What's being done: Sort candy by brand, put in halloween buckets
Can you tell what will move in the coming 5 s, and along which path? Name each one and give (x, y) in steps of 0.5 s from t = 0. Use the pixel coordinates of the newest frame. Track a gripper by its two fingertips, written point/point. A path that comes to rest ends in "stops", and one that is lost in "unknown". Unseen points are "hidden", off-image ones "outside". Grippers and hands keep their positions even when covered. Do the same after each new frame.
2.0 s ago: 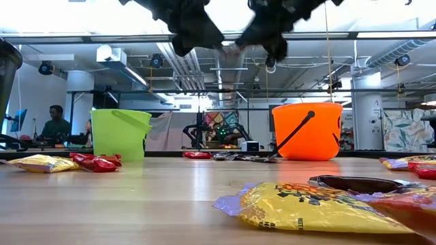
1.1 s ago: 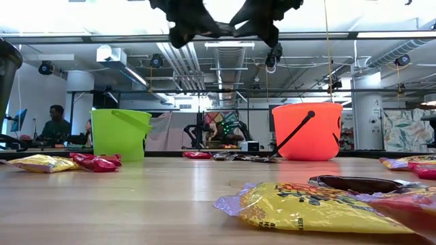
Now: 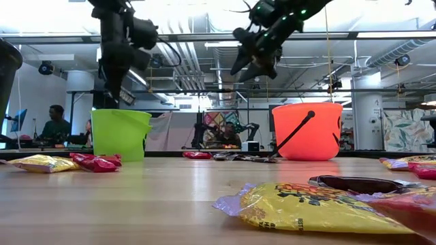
red KitKat bar: (198, 155) (198, 155) (198, 155) (198, 155) (198, 155) (198, 120) (200, 61) (201, 14) hidden hidden hidden
robot's left gripper: (115, 98)/(115, 98) (118, 115)/(118, 114) (120, 117)/(121, 116) (129, 99)/(131, 97) (140, 52)/(144, 50) (142, 48)/(146, 45) (157, 47)/(157, 38) (186, 16)/(186, 6) (191, 5)/outside outside outside
robot's right gripper: (231, 75)/(237, 82) (218, 84)/(225, 89) (217, 101)/(222, 107) (193, 131)/(195, 133) (197, 157)/(201, 156) (196, 154)/(196, 154) (197, 62)/(197, 62) (200, 7)/(200, 8) (199, 0)/(198, 1) (199, 0)/(198, 4) outside/(198, 14)

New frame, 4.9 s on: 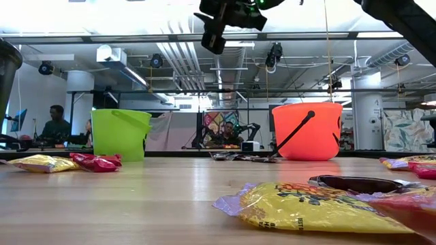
brown chocolate bar: (225, 154) (225, 154) (225, 154) (225, 154) (224, 154) (223, 151) (216, 106) (208, 54) (203, 24) (200, 1) (199, 0)
robot's left gripper: outside outside outside outside outside outside outside outside (181, 1)/outside (198, 0)/outside outside
robot's right gripper: outside/(197, 12) (208, 34)/(207, 48) (212, 55)/(214, 67) (223, 118)/(227, 119) (231, 150)/(234, 150) (233, 159)/(234, 159) (221, 122)/(221, 122) (217, 46)/(217, 46) (218, 20)/(218, 20) (214, 7)/(214, 8) (214, 6)/(214, 9)

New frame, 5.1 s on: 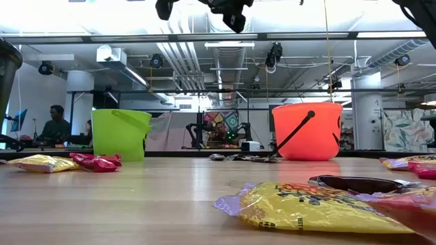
brown chocolate bar: (199, 0) (173, 35) (119, 93) hidden hidden hidden hidden hidden hidden hidden hidden
brown chocolate bar: (217, 157) (217, 157) (217, 157) (217, 157) (217, 157) (218, 157) (219, 157) (214, 115) (206, 28) (205, 29) (202, 28)
robot's left gripper: outside (148, 48)/(148, 48) (126, 85)/(127, 85) (134, 84)/(136, 84) (140, 14)/(143, 12) (139, 13)/(143, 10) (150, 27)/(154, 25) (169, 24)/(170, 19) (190, 26)/(190, 18) (197, 33)/(197, 19) (207, 26)/(207, 20)
robot's right gripper: (214, 6)/(214, 11) (220, 16)/(221, 31) (220, 15)/(221, 31) (227, 48)/(234, 57) (216, 116)/(226, 119) (216, 152)/(226, 153) (214, 162)/(221, 163) (214, 108)/(214, 108) (208, 34)/(208, 35) (206, 37)/(206, 38) (204, 35)/(204, 36)

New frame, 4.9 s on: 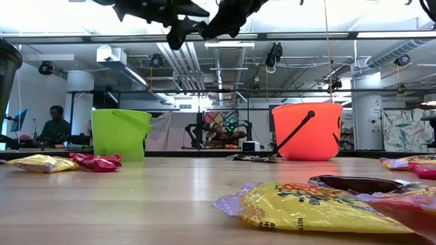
brown chocolate bar: (202, 28) (202, 30) (134, 86) (115, 102) hidden hidden hidden hidden hidden hidden hidden
yellow candy packet: (410, 163) (410, 163) (410, 163) (410, 163) (410, 163) (410, 163) (410, 163) (410, 162) (388, 147) (299, 92) (298, 82)
robot's left gripper: (208, 26)/(208, 16) (204, 25)/(204, 24) (135, 72)/(135, 72) (122, 98)/(123, 98) (149, 82)/(152, 81) (174, 56)/(178, 53) (176, 54)/(180, 52) (176, 55)/(180, 52) (177, 54)/(180, 52) (189, 34)/(189, 28) (175, 44)/(177, 38)
robot's right gripper: (204, 35)/(204, 36) (205, 37)/(206, 39) (210, 45)/(214, 52) (215, 49)/(219, 56) (259, 60)/(263, 71) (318, 59)/(322, 70) (381, 119)/(392, 122) (420, 152)/(432, 151) (408, 164)/(410, 164) (285, 76)/(286, 77) (309, 89)/(310, 89)

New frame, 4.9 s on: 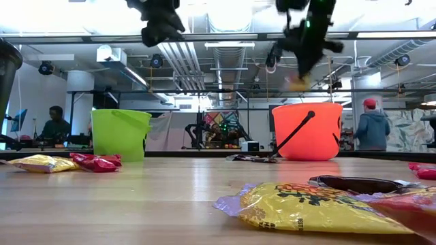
red KitKat bar: (427, 171) (427, 171) (427, 171) (427, 171) (404, 169) (382, 168) (374, 167) (353, 161) (289, 102) (255, 56) (252, 39)
robot's left gripper: (181, 38)/(183, 32) (171, 49)/(173, 43) (173, 52)/(175, 47) (180, 49)/(182, 48) (181, 50)/(182, 49) (182, 49)/(183, 48) (187, 45)/(188, 43) (189, 47)/(190, 44) (200, 36)/(199, 28) (226, 25)/(225, 15) (241, 21)/(238, 8)
robot's right gripper: (300, 79)/(300, 79) (301, 100)/(307, 99) (327, 37)/(338, 49) (402, 104)/(431, 106) (429, 181)/outside (364, 142)/(387, 144) (371, 174)/(398, 173) (361, 168)/(364, 168) (291, 104)/(292, 106) (258, 61)/(258, 64) (251, 14)/(250, 17)

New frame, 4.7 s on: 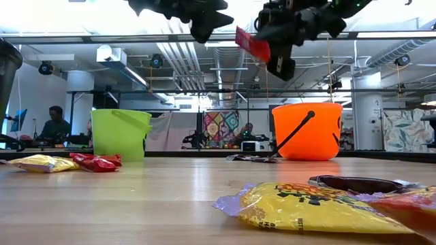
red KitKat bar: (253, 44) (252, 36) (250, 27) (221, 20) (181, 15) hidden hidden hidden hidden hidden hidden
robot's left gripper: (231, 20)/(227, 8) (243, 17)/(239, 4) (241, 13)/(240, 12) (226, 5)/(226, 5) outside outside outside outside (15, 50)/(5, 40) outside outside
robot's right gripper: (253, 42)/(253, 44) (248, 10)/(247, 14) (247, 17)/(246, 20) (245, 20)/(244, 31) (245, 29)/(244, 46) (242, 36)/(241, 53) (229, 7)/(228, 21) (208, 42)/(213, 53) (159, 76)/(167, 85) (100, 139)/(113, 143) (92, 166)/(114, 169)

